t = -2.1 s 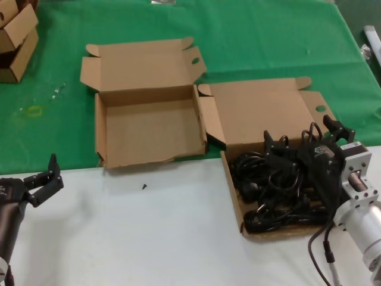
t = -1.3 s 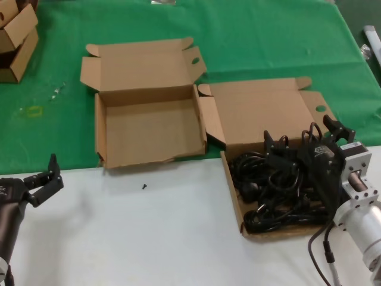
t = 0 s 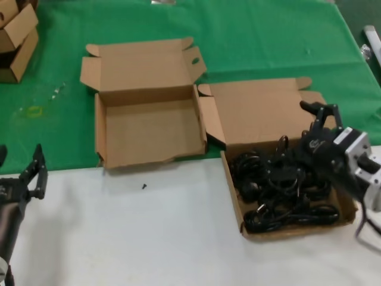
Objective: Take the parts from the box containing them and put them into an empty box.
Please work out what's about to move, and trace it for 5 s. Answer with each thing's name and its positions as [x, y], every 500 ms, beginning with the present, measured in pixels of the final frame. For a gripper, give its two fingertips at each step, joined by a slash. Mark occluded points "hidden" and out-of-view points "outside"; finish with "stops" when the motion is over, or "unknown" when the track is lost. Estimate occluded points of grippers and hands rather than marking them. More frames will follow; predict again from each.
black bundled power cord: [291, 170] [291, 170] [291, 170] [291, 170] [291, 170] [292, 169] [295, 167] [292, 154] [262, 134] [214, 127] [178, 115]
robot's left gripper: [9, 151]/[45, 148] [19, 148]/[36, 147] [25, 147]/[30, 147] stops
robot's right gripper: [258, 149]/[302, 105] [285, 168]/[292, 105] [312, 180]/[292, 123] [320, 187]/[294, 136] [314, 189]/[289, 143] [310, 183]/[292, 147] [303, 173]/[295, 158] [300, 156]/[297, 147] [271, 140]/[269, 131] [226, 129]/[225, 120] [183, 118]/[182, 109]

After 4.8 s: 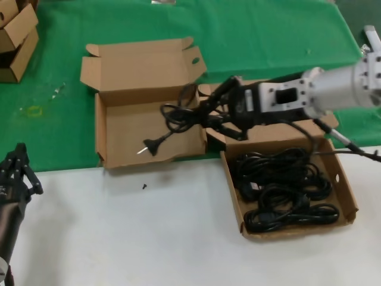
black bundled power cord: [186, 117] [166, 112] [150, 107] [154, 117] stops
robot's left gripper: [26, 147]/[30, 147] [26, 147]/[30, 147] [26, 147]/[30, 147] [26, 147]/[30, 147] [26, 147]/[30, 147] [26, 147]/[30, 147] [23, 147]/[32, 147] [15, 149]/[40, 147] [1, 153]/[51, 150] outside/[57, 153] outside/[59, 154]
robot's right gripper: [199, 121]/[197, 112] [166, 113]/[165, 105] [157, 110]/[156, 102] [157, 112]/[155, 99] [166, 107]/[164, 78] [193, 100]/[195, 53] [192, 108]/[200, 52] [189, 114]/[210, 61] [197, 118]/[233, 72] [218, 122]/[264, 87] [250, 129]/[304, 107]

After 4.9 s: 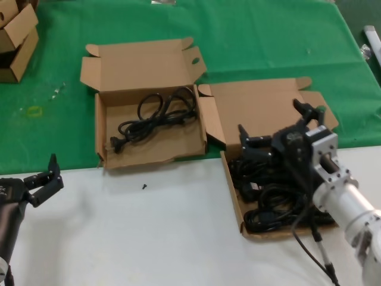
robot's right gripper: [243, 128]/[296, 103] [268, 134]/[325, 119] stops

